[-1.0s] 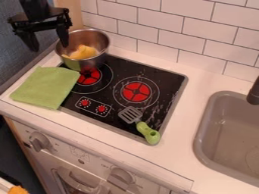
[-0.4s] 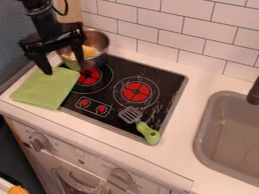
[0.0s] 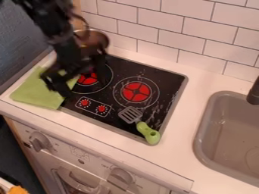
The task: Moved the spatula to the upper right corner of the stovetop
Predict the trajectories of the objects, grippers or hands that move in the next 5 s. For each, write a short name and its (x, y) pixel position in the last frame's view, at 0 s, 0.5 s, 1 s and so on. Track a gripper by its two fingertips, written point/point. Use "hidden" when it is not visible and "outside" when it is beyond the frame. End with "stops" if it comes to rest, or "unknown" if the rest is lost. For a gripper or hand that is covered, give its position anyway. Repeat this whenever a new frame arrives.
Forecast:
green-handled spatula: (140, 125) (140, 125) (140, 125) (140, 125) (142, 122) (138, 122) (142, 97) (155, 76) (168, 70) (174, 72) (179, 71)
black robot gripper: (70, 98)/(103, 83) (108, 117)/(138, 98) (128, 131)/(157, 115) (129, 139)/(158, 124) (137, 135)/(157, 125) (135, 135)/(151, 127) (139, 108)/(154, 100) (154, 86)/(166, 77) (170, 80)/(179, 70) (173, 83)/(185, 71) (175, 83)/(191, 69)

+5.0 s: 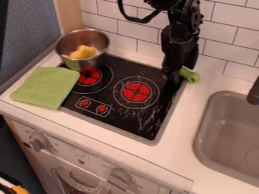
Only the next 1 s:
green-handled spatula: (179, 71) (176, 75) (174, 77)
black robot gripper: (175, 83)/(191, 69) (169, 81)/(185, 65) (166, 70)/(182, 50)

